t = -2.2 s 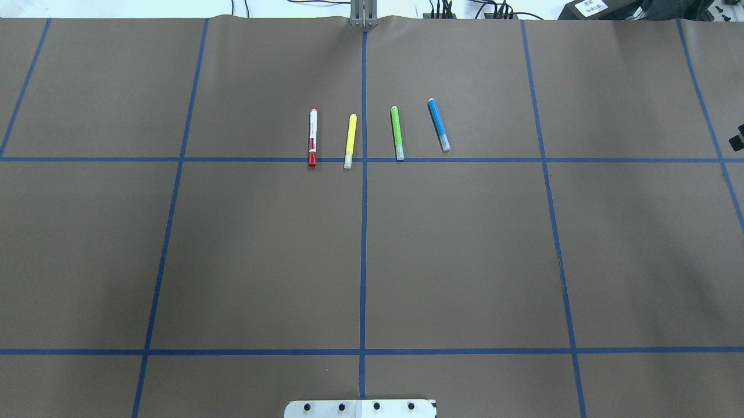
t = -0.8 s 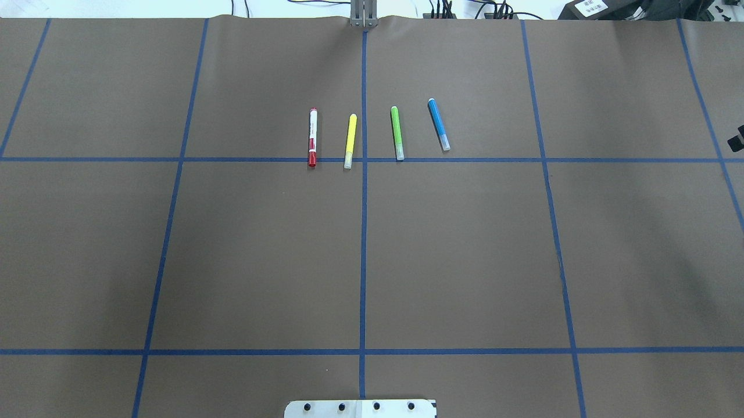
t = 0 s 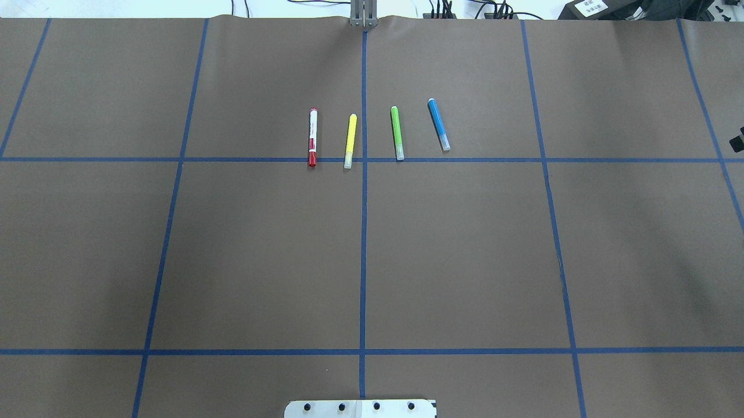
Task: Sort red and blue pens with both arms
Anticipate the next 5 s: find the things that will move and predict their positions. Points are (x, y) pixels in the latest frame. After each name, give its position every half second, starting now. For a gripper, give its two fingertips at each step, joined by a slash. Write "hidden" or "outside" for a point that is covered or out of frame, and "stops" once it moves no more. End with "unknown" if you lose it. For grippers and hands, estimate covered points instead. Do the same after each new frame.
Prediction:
robot's left gripper: outside outside outside outside/(36, 142) (74, 121)/(121, 129) (166, 105)/(212, 112) (233, 101)/(274, 108) (267, 115)/(304, 120) (288, 123)/(318, 127) (293, 127)/(316, 130) (297, 130)/(317, 133)
robot's right gripper: (735, 147)/outside (735, 148)/outside (737, 147)/outside (738, 153)/outside (736, 156)/outside (722, 161)/outside (670, 161)/(717, 152) (643, 160)/(690, 154) (637, 164)/(684, 158) stops

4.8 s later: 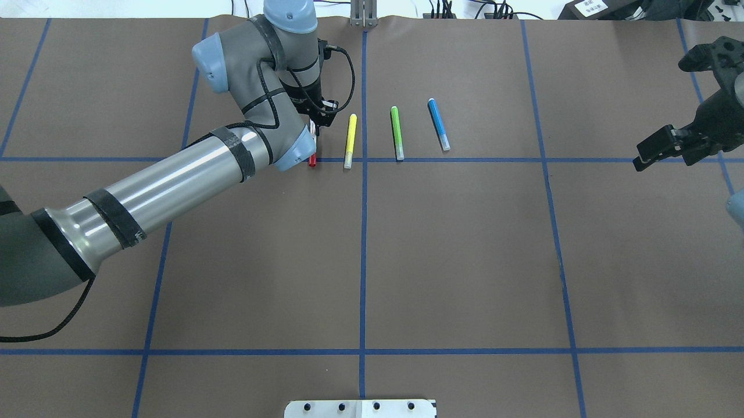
red and white marker: (313, 137) (313, 137) (309, 137) (282, 138) (254, 138) (238, 138) hidden hidden hidden hidden hidden
robot's left gripper: (296, 129)/(317, 132) (301, 132)/(317, 134) (307, 135)/(314, 136) (317, 117)/(325, 118) (280, 125)/(288, 126) (187, 144)/(195, 144) (45, 165)/(54, 164) outside outside outside outside
robot's right gripper: (637, 167)/(684, 161) (637, 167)/(684, 161) (637, 167)/(684, 161) (635, 165)/(682, 160) (607, 154)/(654, 149) (545, 154)/(591, 151) (512, 144)/(557, 142) (501, 140)/(544, 139) (500, 139)/(543, 139) (500, 137)/(543, 137) (496, 132)/(538, 133)

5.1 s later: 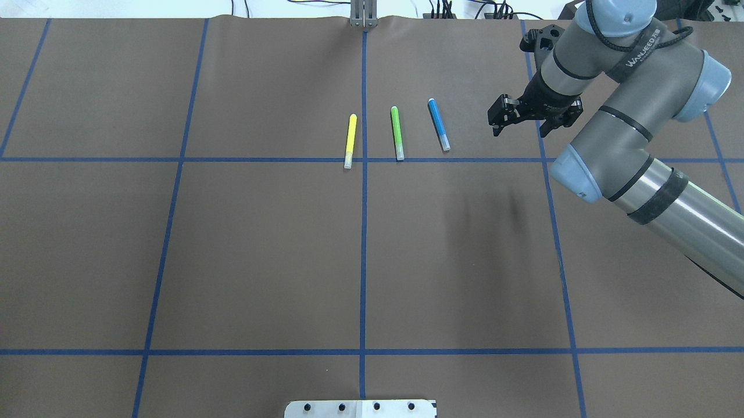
robot's left gripper: outside outside outside outside outside outside outside outside outside/(4, 61) stops
robot's right gripper: (496, 132)/(538, 133) (498, 133)/(540, 134) (499, 133)/(541, 134) (498, 133)/(541, 134) (497, 131)/(540, 133) (490, 128)/(532, 130) (465, 112)/(505, 115) (435, 109)/(472, 111) (431, 118)/(463, 119) (432, 122)/(454, 122) (434, 122)/(451, 122)

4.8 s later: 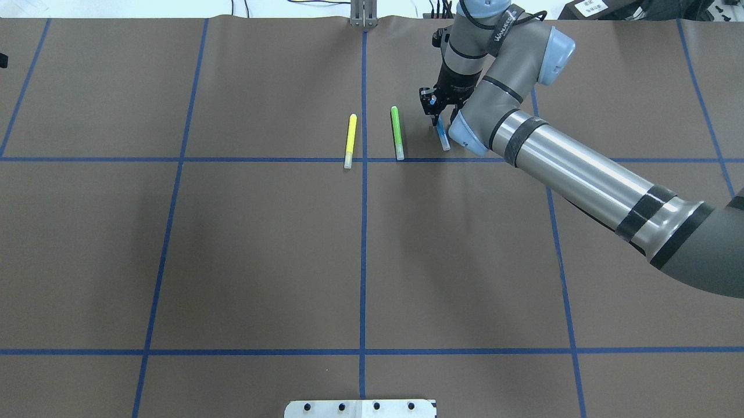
blue pen: (438, 124) (438, 124) (439, 124) (442, 124) (469, 112) (542, 115) (599, 124) hidden hidden hidden hidden
robot's left gripper: outside/(4, 63) outside/(4, 63) outside/(4, 63) outside/(4, 63) outside/(5, 62) outside/(17, 67) (8, 86)/(48, 81) (13, 87)/(53, 81) (17, 82)/(57, 75) stops
robot's right gripper: (434, 123)/(451, 122) (431, 123)/(448, 123) (431, 127)/(447, 126) (438, 126)/(444, 125) (461, 116)/(468, 116) (534, 114)/(542, 114) (637, 136)/(645, 135) outside outside outside outside

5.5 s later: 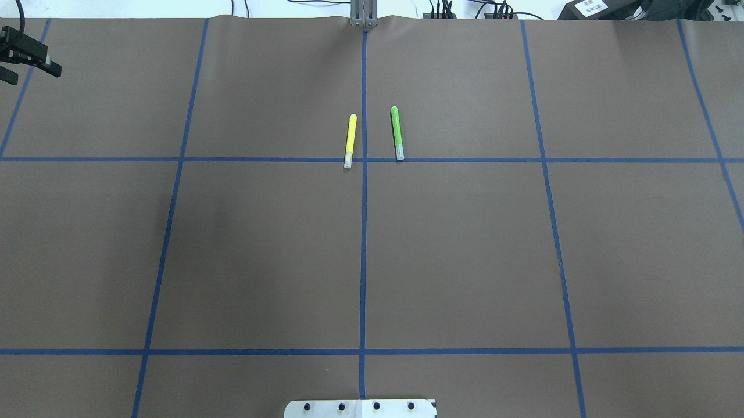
robot's left gripper: (18, 80)/(58, 73) (18, 79)/(58, 72) (17, 81)/(57, 73) (18, 81)/(59, 73) (21, 86)/(61, 77) (27, 91)/(67, 83) (37, 98)/(77, 89) stops

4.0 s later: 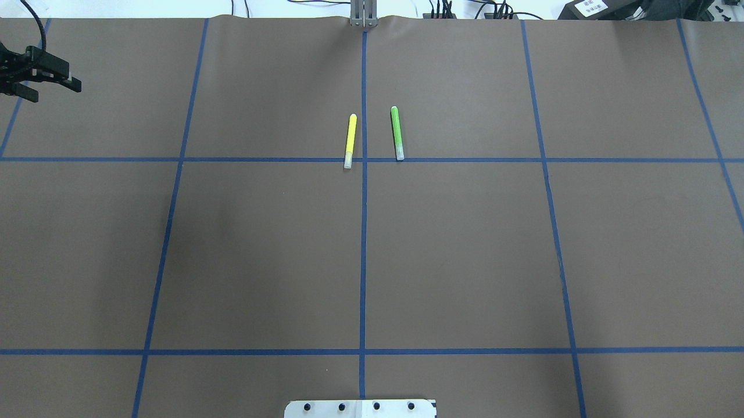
robot's left gripper: (38, 96)/(78, 88) (39, 95)/(79, 86) (39, 94)/(79, 85) (40, 93)/(80, 84) (41, 91)/(81, 81) (42, 90)/(82, 80) (43, 89)/(84, 77) (51, 93)/(91, 81) (56, 97)/(96, 84) (53, 101)/(93, 88) (41, 105)/(81, 95)

